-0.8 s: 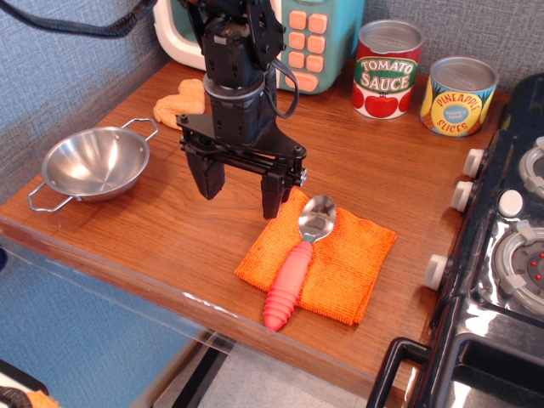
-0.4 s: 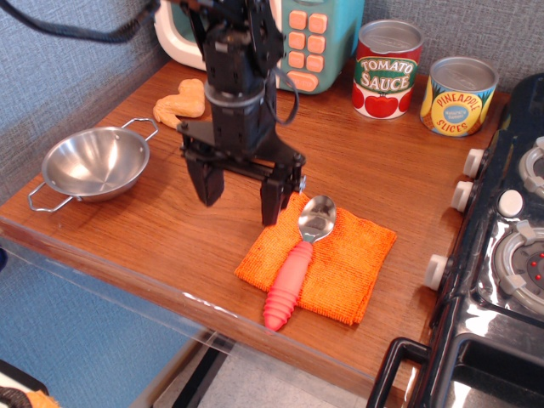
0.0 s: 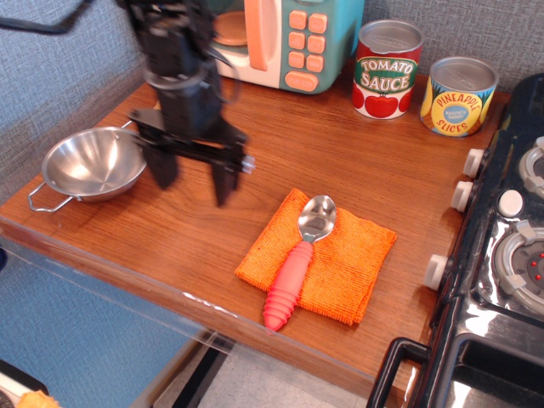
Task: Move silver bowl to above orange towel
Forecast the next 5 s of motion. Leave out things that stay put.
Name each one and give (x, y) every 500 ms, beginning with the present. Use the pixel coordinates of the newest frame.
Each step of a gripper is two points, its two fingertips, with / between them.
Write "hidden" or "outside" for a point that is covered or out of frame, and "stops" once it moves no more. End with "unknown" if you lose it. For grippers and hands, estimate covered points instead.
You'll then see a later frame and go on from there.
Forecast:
silver bowl with wire handles: (95, 164) (95, 164) (95, 164) (99, 161) (125, 145) (181, 107) (298, 112) (345, 135) (343, 143) stops
black robot gripper: (164, 187)/(221, 206) (123, 181)/(176, 198) (115, 184)/(163, 202) (124, 178)/(152, 192) (154, 154)/(169, 166) (216, 106)/(229, 116) (333, 114)/(344, 124) (380, 143)/(392, 152) (369, 152)/(400, 166) (347, 124)/(398, 141) (330, 95)/(392, 113)

